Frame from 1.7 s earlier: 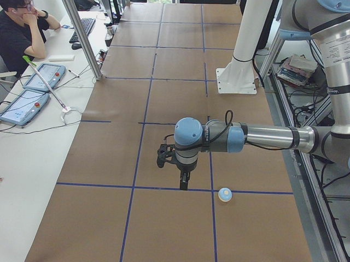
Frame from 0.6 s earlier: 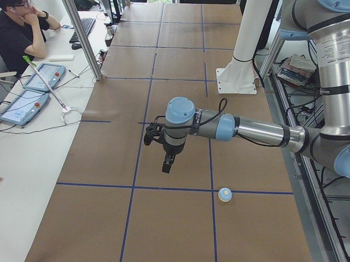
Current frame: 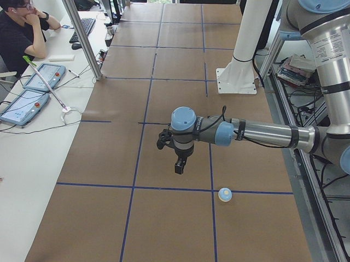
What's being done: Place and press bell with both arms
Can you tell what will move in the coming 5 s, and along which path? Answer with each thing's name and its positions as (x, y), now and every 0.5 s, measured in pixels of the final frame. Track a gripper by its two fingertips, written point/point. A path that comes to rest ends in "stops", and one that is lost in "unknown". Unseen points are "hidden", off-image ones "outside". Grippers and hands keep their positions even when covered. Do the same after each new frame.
small blue and white bell: (225, 195) (225, 195) (225, 195) (225, 195) (225, 195) (224, 193) (217, 184) (210, 174) (200, 160) (184, 138) (176, 108)
robot's left gripper: (181, 172)/(187, 156) (195, 185)/(200, 169) (209, 193)/(214, 177) (218, 195)/(222, 179) (222, 201)/(226, 185) (224, 203)/(227, 187) (223, 201)/(226, 189) (217, 187)/(220, 176) (198, 167)/(202, 156) (180, 144)/(183, 134) (170, 114)/(172, 105)

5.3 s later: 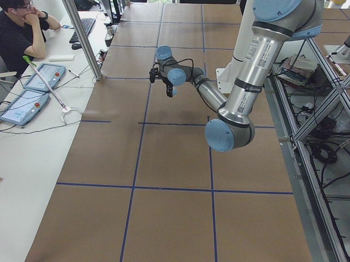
small blue and white bell: (172, 91) (162, 83) (153, 75) (153, 77) (152, 78) (152, 79) hidden hidden hidden (152, 79) (152, 79)
robot's left gripper: (171, 97)/(172, 89) (162, 82)/(161, 76) (155, 80)/(154, 74) (154, 81)/(153, 73) (154, 79)/(153, 71) (150, 79)/(151, 71) (155, 99)/(158, 89) (156, 131)/(161, 119) (163, 179)/(169, 161) (176, 200)/(180, 180) (181, 204)/(184, 183)

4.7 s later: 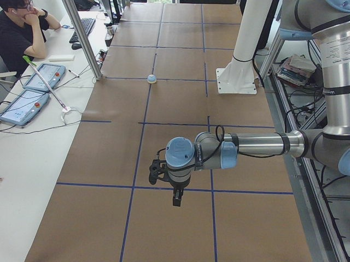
robot's right gripper: (187, 4)/(186, 0) (187, 4)/(186, 0) (187, 4)/(186, 0) (187, 4)/(186, 0) (187, 4)/(186, 0) (182, 6)/(180, 2) (171, 23)/(169, 18) (162, 50)/(162, 44) (150, 70)/(152, 63) (150, 78)/(152, 75) (151, 77)/(151, 77)

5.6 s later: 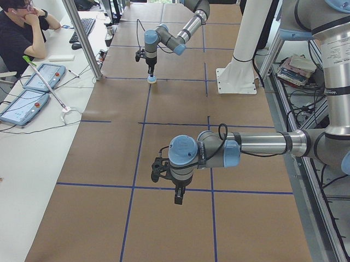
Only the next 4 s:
robot's right gripper: (152, 78)/(152, 78) (151, 76)/(151, 76) (149, 72)/(149, 72) (145, 62)/(147, 57) (152, 40)/(152, 34) (164, 24)/(162, 19) (174, 13)/(172, 8) (182, 9)/(181, 3) (183, 8)/(182, 3)

